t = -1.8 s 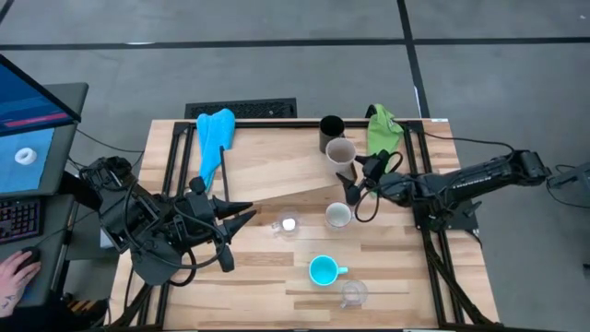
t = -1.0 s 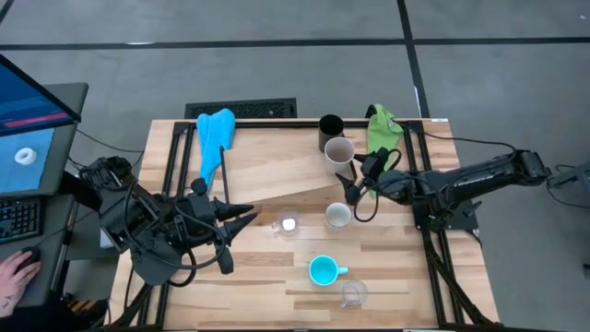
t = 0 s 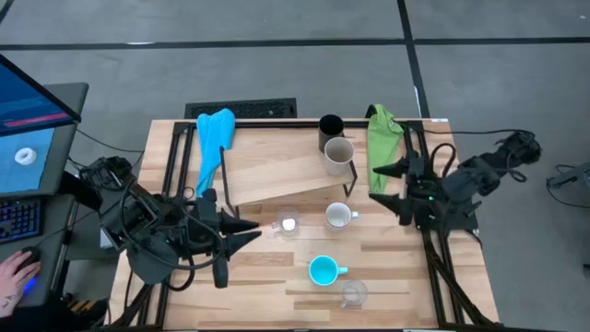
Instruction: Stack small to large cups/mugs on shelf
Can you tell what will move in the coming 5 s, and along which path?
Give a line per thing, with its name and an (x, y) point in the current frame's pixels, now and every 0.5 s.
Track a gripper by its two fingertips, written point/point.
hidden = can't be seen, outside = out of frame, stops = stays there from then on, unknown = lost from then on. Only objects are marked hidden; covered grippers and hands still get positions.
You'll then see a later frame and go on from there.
white patterned mug: (339, 217) (339, 217) (339, 217) (339, 217) (339, 217) (337, 216) (336, 215) (336, 222) (333, 217) (330, 211) (323, 206)
robot's left gripper: (260, 226)/(262, 233) (269, 255)/(270, 261) (271, 256)/(272, 262) (270, 256)/(271, 262) (270, 256)/(271, 262) (270, 256)/(271, 262) (270, 256)/(271, 262) (270, 256)/(271, 262) (270, 255)/(272, 262) (271, 251)/(272, 258) (271, 248)/(272, 255)
robot's right gripper: (368, 196)/(373, 170) (371, 237)/(377, 210) (360, 236)/(366, 211) (354, 226)/(358, 202) (350, 223)/(353, 201) (350, 219)/(351, 204) (350, 216)/(350, 211) (351, 223)/(351, 219) (350, 220)/(350, 216) (347, 213)/(347, 208) (340, 207)/(342, 202)

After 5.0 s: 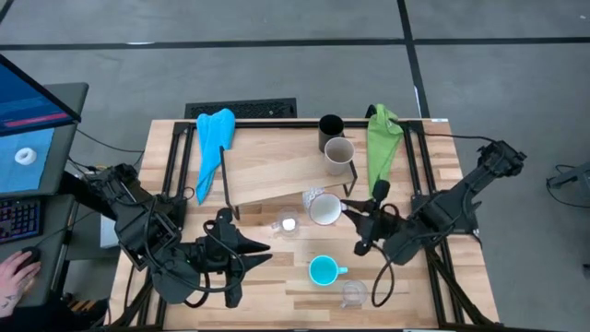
white patterned mug: (323, 206) (325, 215) (328, 225) (370, 250) (472, 299) (383, 258) (333, 231) (319, 224) (309, 219) (304, 214) (303, 215)
robot's left gripper: (271, 248)/(272, 255) (271, 246)/(273, 253) (271, 246)/(273, 253) (271, 246)/(272, 253) (271, 243)/(273, 250) (270, 234)/(273, 240) (272, 228)/(275, 241) (281, 205)/(293, 228) (276, 198)/(292, 208) (286, 213)/(301, 224) (287, 206)/(300, 214)
robot's right gripper: (340, 207)/(342, 202) (340, 198)/(343, 195) (343, 208)/(345, 202) (373, 254)/(370, 247) (462, 297)/(454, 289) (400, 263)/(395, 255) (351, 227)/(351, 220) (338, 228)/(339, 223) (325, 222)/(326, 217) (319, 216)/(320, 211) (319, 218)/(320, 213)

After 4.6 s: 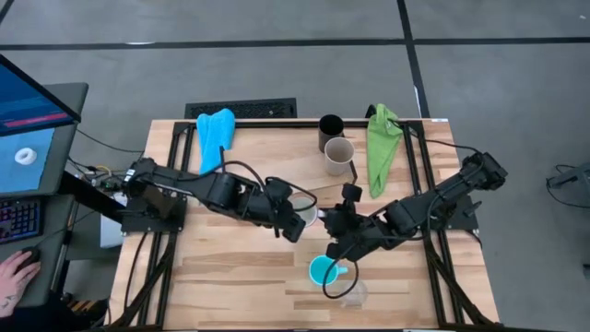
white patterned mug: (303, 213) (303, 216) (303, 219) (303, 221) (299, 210) (292, 178) (289, 146) (289, 143) stops
robot's left gripper: (287, 211)/(302, 222) (288, 207)/(298, 214) (291, 215)/(292, 215) (293, 215)/(293, 215) (290, 204)/(290, 204) (279, 169)/(279, 169) (274, 141)/(274, 141) (271, 136)/(272, 136) (275, 135)/(275, 135) stops
robot's right gripper: (319, 215)/(320, 210) (319, 219)/(320, 213) (318, 221)/(319, 216) (317, 225)/(319, 215) (319, 236)/(322, 213) (361, 245)/(363, 220) (378, 257)/(380, 231) (376, 254)/(380, 230) (371, 248)/(376, 224) stops

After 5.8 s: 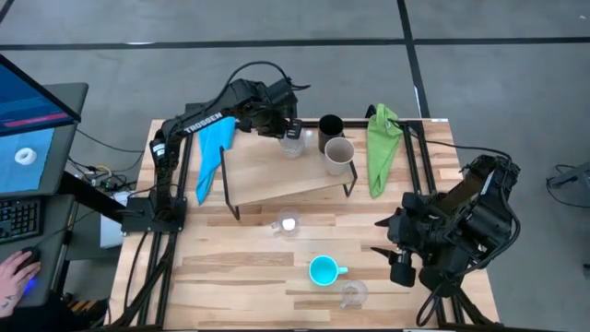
turquoise mug: (324, 270) (324, 270) (324, 270) (324, 270) (324, 270) hidden (324, 270) (327, 270) (331, 256) (336, 234) (338, 227)
robot's left gripper: (279, 135)/(283, 136) (280, 133)/(286, 134) (277, 125)/(287, 126) (262, 176)/(270, 181) (273, 264)/(282, 274) (272, 307)/(280, 317) (262, 319)/(270, 328) (264, 317)/(273, 326) (267, 314)/(276, 322) (269, 310)/(278, 319) (272, 307)/(281, 315)
robot's right gripper: (372, 248)/(376, 224) (372, 248)/(376, 224) (372, 249)/(376, 225) (373, 255)/(377, 231) (362, 266)/(367, 243) (325, 267)/(329, 246) (326, 259)/(331, 240) (329, 262)/(335, 245) (334, 254)/(334, 253) (339, 224)/(339, 224) (345, 202)/(346, 202)

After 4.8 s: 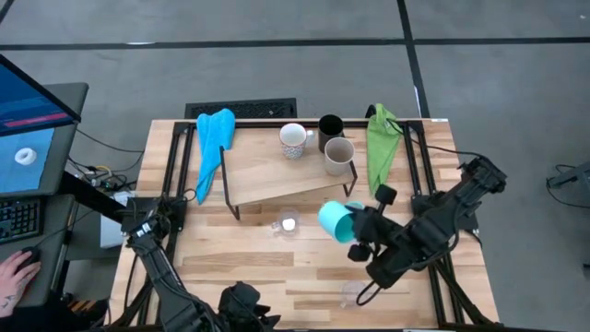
turquoise mug: (339, 221) (336, 234) (454, 301) (452, 320) (422, 322) (400, 307) (378, 292) (369, 292) (364, 295) (359, 296) (355, 295)
robot's left gripper: (271, 309)/(279, 317) (274, 304)/(283, 312) (278, 298)/(287, 307) (284, 297)/(293, 306) (290, 298)/(299, 307) (302, 279)/(311, 288) (309, 263)/(317, 274) (341, 252)/(340, 264) (347, 266)/(343, 278) (354, 268)/(349, 279) (357, 272)/(353, 280)
robot's right gripper: (345, 208)/(346, 208) (344, 218)/(344, 217) (415, 266)/(415, 265) outside (404, 303)/(404, 302) (364, 251)/(364, 250) (364, 272)/(364, 272) (366, 287)/(366, 287) (359, 294)/(359, 294) (354, 296)/(353, 296) (350, 294)/(349, 294)

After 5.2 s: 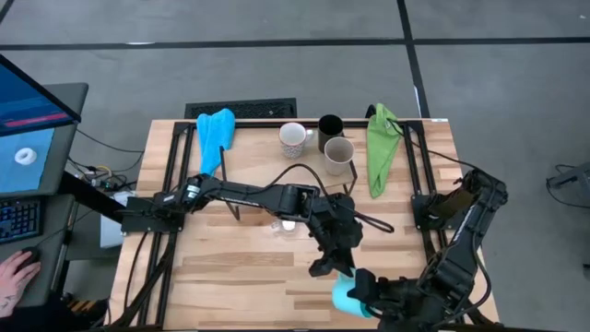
turquoise mug: (355, 295) (353, 298) (349, 299) (342, 283) (343, 258) (321, 216) (326, 204) (308, 235) (282, 266) (292, 195) (295, 177)
robot's left gripper: (354, 273)/(353, 276) (354, 275)/(353, 277) (354, 275)/(353, 277) (355, 271)/(355, 271) (336, 227)/(336, 227) (301, 197)/(301, 197) (305, 174)/(306, 174) (288, 208)/(288, 208) (269, 241)/(269, 241) (271, 177)/(271, 177) (274, 162)/(274, 162)
robot's right gripper: (350, 294)/(349, 294) (349, 295)/(347, 294) (356, 304)/(345, 293) (393, 313)/(385, 293) (414, 309)/(410, 283) (413, 309)/(409, 282) (413, 309)/(409, 281) (413, 309)/(409, 282) (404, 301)/(402, 274) (400, 298)/(399, 271) (400, 297)/(399, 270)

